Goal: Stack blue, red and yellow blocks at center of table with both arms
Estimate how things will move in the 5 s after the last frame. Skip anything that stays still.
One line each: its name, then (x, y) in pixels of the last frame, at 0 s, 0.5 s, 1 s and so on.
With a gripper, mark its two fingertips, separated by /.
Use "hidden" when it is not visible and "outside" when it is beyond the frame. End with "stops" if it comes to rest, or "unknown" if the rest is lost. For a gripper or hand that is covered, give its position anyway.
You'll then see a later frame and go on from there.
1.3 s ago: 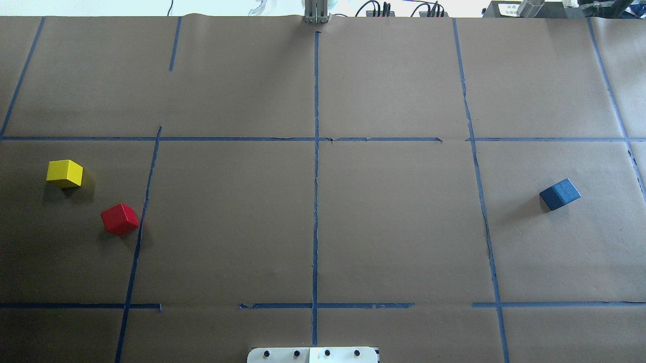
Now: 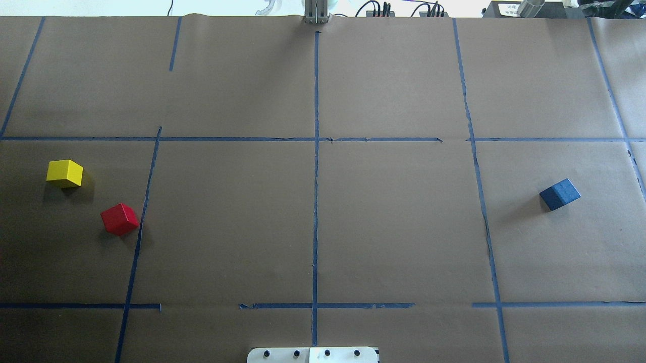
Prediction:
blue block: (559, 195) (559, 195) (559, 195) (558, 194) (556, 192) (553, 190) (507, 186) (435, 180) (370, 187) (325, 197) (320, 204)
robot's right gripper: outside outside (613, 198)/(643, 189) (574, 201)/(602, 186) (554, 202)/(581, 186) (553, 201)/(571, 190) (525, 183)/(541, 174) (431, 181)/(450, 178) (340, 191)/(361, 191) (313, 197)/(335, 199) (312, 205)/(333, 207)

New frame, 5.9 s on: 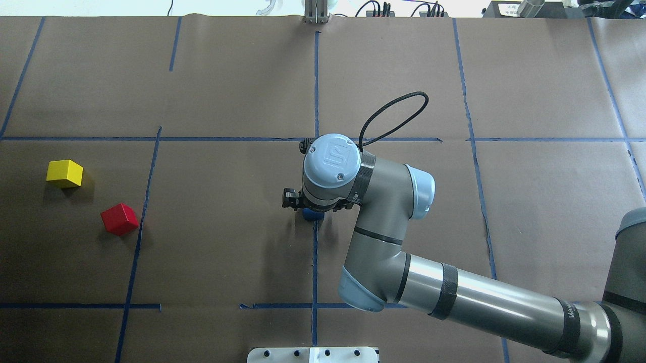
red block: (119, 219) (119, 219) (119, 219) (119, 219) (119, 219) (119, 219) (127, 215) (139, 208) (152, 202) (208, 198) (292, 195)
robot's left gripper: outside outside outside (29, 199)/(67, 189) (84, 222)/(123, 210) (90, 232)/(128, 213) (101, 232)/(138, 215) (113, 231)/(134, 221) (133, 216)/(154, 207) (220, 203)/(243, 198) (285, 203)/(309, 203)
robot's right gripper: (300, 206)/(333, 207) (294, 196)/(332, 198) (331, 164)/(372, 167) (388, 161)/(428, 160) (397, 162)/(437, 159) (399, 164)/(439, 161) (400, 164)/(439, 161) (400, 164)/(439, 161) (409, 162)/(449, 159) (474, 152)/(513, 146) (509, 144)/(548, 137)

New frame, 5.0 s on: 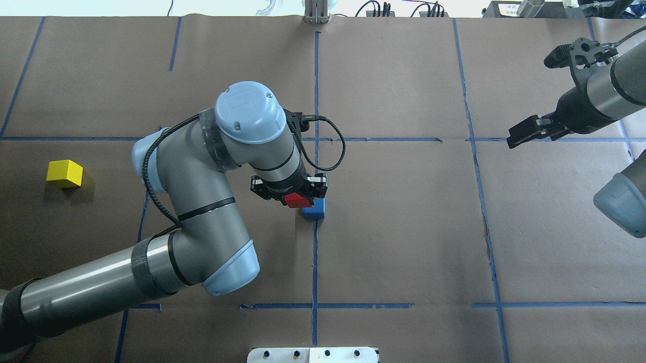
red block: (297, 195) (308, 192) (311, 197) stops
robot's left gripper: (287, 203)/(311, 202) (299, 198)/(323, 198) (300, 205)/(323, 205) (302, 209)/(325, 209) (301, 208)/(325, 208) (301, 208)/(325, 209) (298, 210)/(333, 211) (294, 199)/(335, 200) (234, 175)/(276, 181) (126, 164)/(164, 173) (40, 156)/(80, 161)

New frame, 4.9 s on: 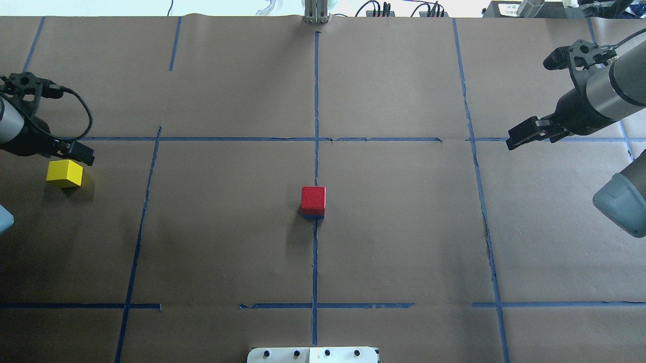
yellow block: (65, 173) (65, 173) (65, 173) (65, 173) (65, 173) (65, 173) (103, 165) (183, 178) (304, 201) (316, 194) (313, 193)
robot's left gripper: (56, 156)/(94, 163) (29, 165)/(69, 164) (36, 172)/(73, 167) (41, 172)/(77, 166) (44, 174)/(80, 167) (52, 176)/(83, 170) (93, 167)/(114, 164) (224, 190)/(248, 187) (294, 203)/(319, 200) (305, 194)/(330, 191) (301, 194)/(326, 190)

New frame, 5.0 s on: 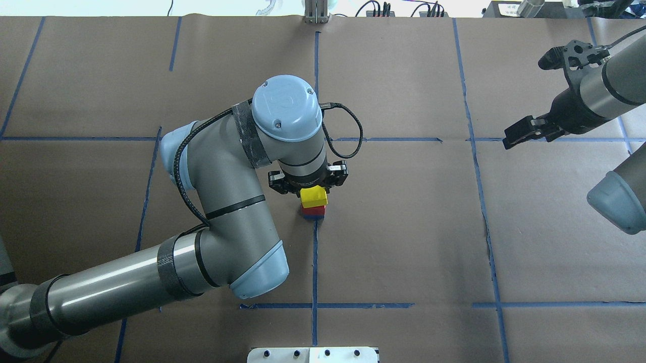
robot's left gripper: (301, 194)/(326, 190) (295, 188)/(331, 183) (287, 185)/(331, 178) (196, 177)/(242, 179) (62, 165)/(106, 178) outside outside outside outside outside outside
robot's right gripper: (506, 145)/(545, 138) (506, 145)/(545, 138) (507, 144)/(545, 137) (545, 133)/(584, 125) (645, 156)/outside outside outside outside outside outside outside

